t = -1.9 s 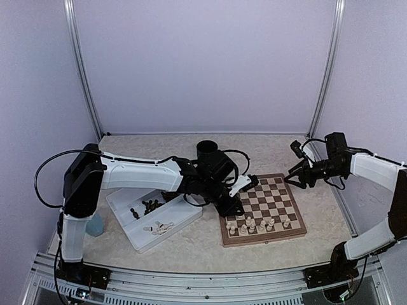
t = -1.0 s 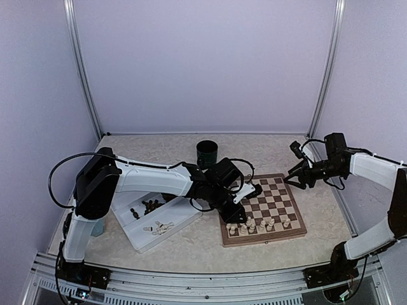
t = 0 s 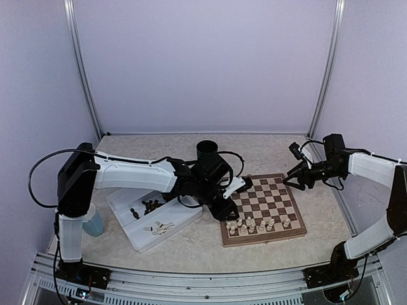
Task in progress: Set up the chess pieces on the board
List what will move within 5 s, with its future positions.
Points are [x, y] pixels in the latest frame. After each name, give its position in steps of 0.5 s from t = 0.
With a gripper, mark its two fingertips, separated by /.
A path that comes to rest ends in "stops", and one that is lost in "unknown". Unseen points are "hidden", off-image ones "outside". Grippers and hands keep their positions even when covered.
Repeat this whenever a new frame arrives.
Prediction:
robot's left gripper: [233, 211]/[238, 218] [216, 217]/[217, 218] [220, 225]/[221, 226] [225, 223]/[226, 224] [226, 226]/[226, 226] [228, 226]/[228, 226] [226, 226]/[228, 229] [228, 224]/[231, 227] [228, 223]/[230, 226] [205, 181]/[212, 187] [161, 183]/[169, 186]
robot's right gripper: [284, 182]/[288, 174] [284, 182]/[288, 175] [284, 182]/[288, 175] [283, 183]/[288, 175] [283, 183]/[288, 175] [283, 183]/[288, 175] [283, 184]/[289, 175] [282, 186]/[289, 173] [282, 186]/[289, 174] [283, 157]/[290, 144] [271, 139]/[277, 131]

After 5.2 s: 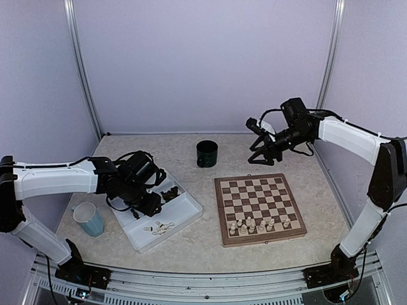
white chess rook: [162, 227] [162, 227] [163, 230] [163, 231] [163, 231] [166, 217] [175, 207] [179, 207] [180, 207] hidden [177, 198]
robot's left gripper: [152, 206]/[160, 210] [157, 218]/[166, 220] [167, 223]/[176, 226] [160, 225]/[168, 228] [164, 230]/[169, 232] [166, 209]/[170, 211] [174, 194]/[178, 196] [180, 197]/[184, 199] [182, 197]/[185, 199] [177, 195]/[185, 200] [175, 203]/[179, 206]
robot's right gripper: [250, 161]/[252, 150] [228, 189]/[227, 178] [229, 192]/[229, 182] [230, 194]/[229, 184] [228, 195]/[228, 186] [212, 177]/[213, 169] [187, 193]/[187, 192] [182, 193]/[182, 194] [183, 194]/[182, 194] [182, 196]/[182, 196] [181, 193]/[181, 192]

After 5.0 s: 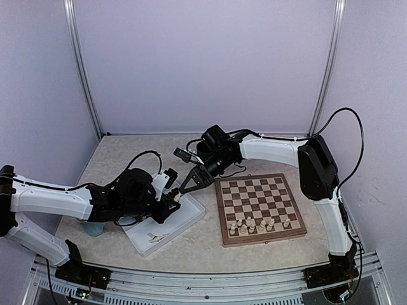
white chess rook: [177, 198] [192, 194] [227, 182] [241, 183] [237, 181] [234, 179] [269, 178] [296, 216] [296, 220] [297, 223] [297, 224]
white chess pawn: hidden hidden hidden hidden hidden [228, 181] [223, 182] [218, 183] [218, 182] [218, 182] [222, 186]
robot's left gripper: [176, 204]/[179, 206] [173, 210]/[175, 211] [175, 212]/[178, 214] [195, 196]/[203, 201] [223, 181]/[230, 187] [230, 187]/[231, 188] [224, 187]/[225, 189] [219, 188]/[220, 189] stops
robot's right gripper: [181, 193]/[181, 192] [190, 187]/[191, 186] [242, 176]/[243, 175] [242, 172]/[242, 171] [236, 172]/[235, 171] [236, 173]/[236, 172] [271, 174]/[271, 173] [298, 212]/[299, 210] [298, 217]/[299, 214] [297, 222]/[297, 219] [292, 210]/[293, 201]

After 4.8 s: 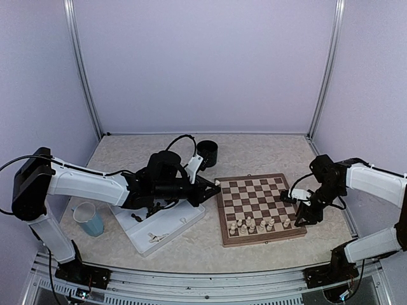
white chess pawn: [218, 182] [227, 189] [232, 196] hidden [233, 198] [237, 186] [240, 175] [241, 174] [247, 176] [260, 194] [259, 213]
robot's left gripper: [217, 188]/[219, 189] [229, 183]/[230, 184] [230, 203]/[231, 204] [231, 207]/[232, 207] [231, 207]/[232, 208] [215, 191]/[219, 193] [228, 162]/[236, 166] [237, 169]/[239, 170] [242, 167]/[244, 168] [260, 188]/[262, 190] [264, 210]/[265, 212]
robot's right gripper: [296, 225]/[297, 216] [266, 182]/[265, 171] [235, 201]/[231, 188] [235, 206]/[232, 196] [233, 205]/[232, 201] [245, 189]/[244, 186] [240, 180]/[239, 177] [239, 179]/[239, 177] [243, 182]/[241, 174] [287, 184]/[289, 177] [288, 186]/[292, 179]

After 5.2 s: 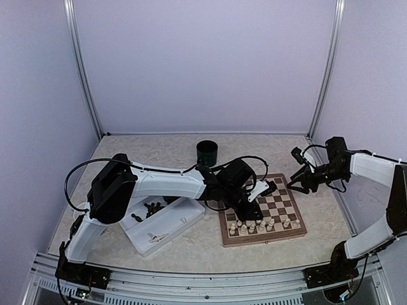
robot's left gripper: [260, 216]/[261, 218] [259, 216]/[262, 220] [260, 214]/[264, 220] [240, 192]/[246, 200] [226, 207]/[231, 216] [228, 212]/[234, 220] [230, 214]/[235, 222] [230, 214]/[236, 222] [232, 215]/[236, 223] [231, 215]/[235, 223] [229, 212]/[234, 221]

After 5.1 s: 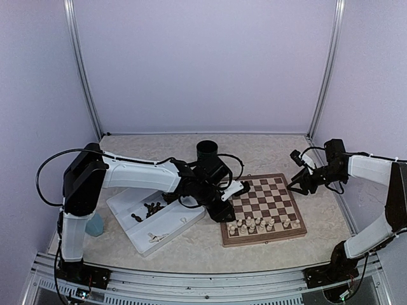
robot's left gripper: [228, 211]/[233, 220] [216, 213]/[222, 223] [220, 217]/[225, 228] [223, 218]/[228, 228] [225, 219]/[229, 229] [226, 217]/[230, 227] [227, 217]/[231, 228] [228, 217]/[233, 228] stops

